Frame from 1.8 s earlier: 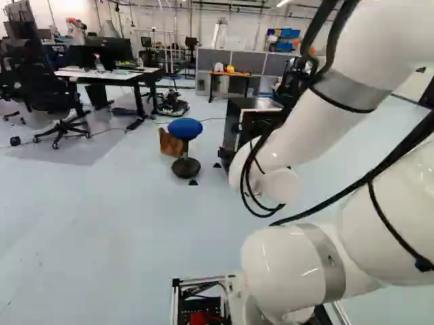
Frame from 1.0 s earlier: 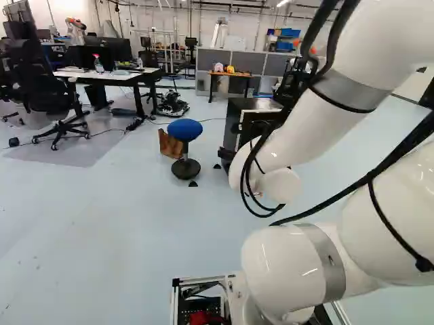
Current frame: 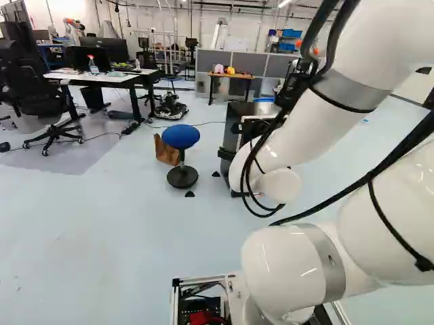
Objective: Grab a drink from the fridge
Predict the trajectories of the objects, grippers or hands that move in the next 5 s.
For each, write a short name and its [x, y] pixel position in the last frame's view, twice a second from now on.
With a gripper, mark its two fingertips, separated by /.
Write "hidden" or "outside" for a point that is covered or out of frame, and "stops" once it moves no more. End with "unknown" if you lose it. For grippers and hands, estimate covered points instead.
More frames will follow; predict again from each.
black mini fridge door: [261, 155] [260, 159] [258, 162] [254, 166] [251, 169] [247, 172] [244, 175] [248, 177] stops
robot's right gripper: [224, 143]/[254, 143] [224, 143]/[254, 143] [224, 143]/[254, 143] [224, 143]/[254, 143] [224, 143]/[254, 143] [224, 143]/[254, 143] [224, 143]/[254, 143] [224, 143]/[254, 143] [223, 143]/[252, 142] [218, 140]/[246, 140] [217, 139]/[245, 142]

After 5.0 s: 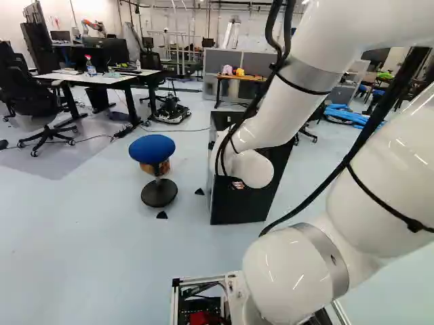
robot's right gripper: [217, 139]/[245, 142] [215, 144]/[243, 148] [211, 144]/[238, 150] [210, 143]/[235, 149] [210, 141]/[235, 149] [212, 138]/[235, 147] [213, 136]/[234, 146] [215, 135]/[236, 146] [218, 135]/[239, 147] stops

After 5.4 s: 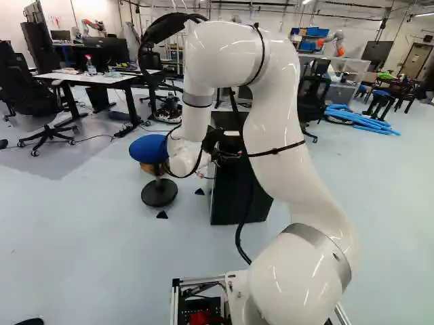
black mini fridge door: [248, 177] [249, 180] [249, 182] [250, 183] [250, 183] [250, 185] [252, 189] [255, 194] [259, 199] [265, 202] [271, 205]
robot's right gripper: [222, 137]/[242, 149] [220, 142]/[242, 154] [224, 143]/[245, 155] [223, 141]/[244, 154] [225, 141]/[245, 156] [229, 144]/[249, 159] [235, 148]/[254, 166] [242, 156]/[261, 175] [252, 162]/[270, 184] [264, 168]/[278, 194] [276, 174]/[284, 202]

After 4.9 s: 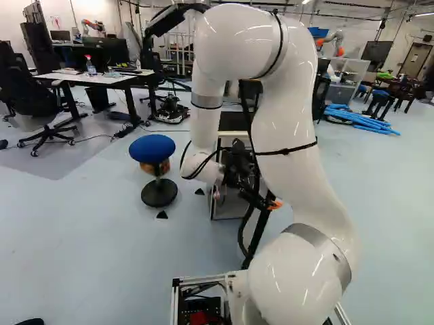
black mini fridge door: [270, 204] [276, 207] [280, 208] [284, 209] [292, 210] [302, 208] [311, 204] [316, 202] stops
robot's right gripper: [273, 173]/[283, 200] [285, 178]/[288, 208] [294, 178]/[291, 206] [302, 174]/[294, 200] [312, 170]/[298, 193] [319, 166]/[303, 187] [325, 161]/[308, 181] [331, 158]/[315, 178] [335, 153]/[327, 177] [332, 146]/[336, 172] [326, 140]/[339, 165]

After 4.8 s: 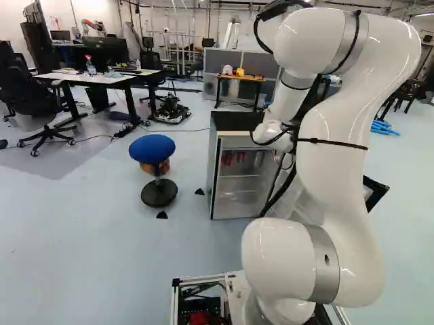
robot's right gripper: [328, 143]/[338, 168] [322, 137]/[340, 161] [311, 139]/[335, 158] [296, 143]/[323, 159] [282, 149]/[310, 161] [266, 153]/[293, 160] [250, 157]/[276, 161] [240, 160]/[263, 161] [238, 162]/[260, 162] [239, 162]/[259, 162] [234, 166]/[254, 165]

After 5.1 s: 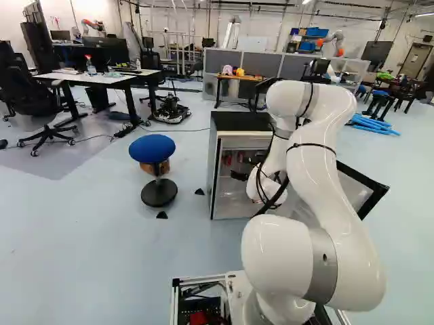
robot's right gripper: [233, 167]/[253, 165] [231, 170]/[249, 168] [229, 171]/[247, 169] [232, 169]/[250, 168] [238, 167]/[256, 166] [237, 164]/[254, 162] [233, 163]/[250, 159] [230, 163]/[246, 158] [228, 165]/[244, 160] stops

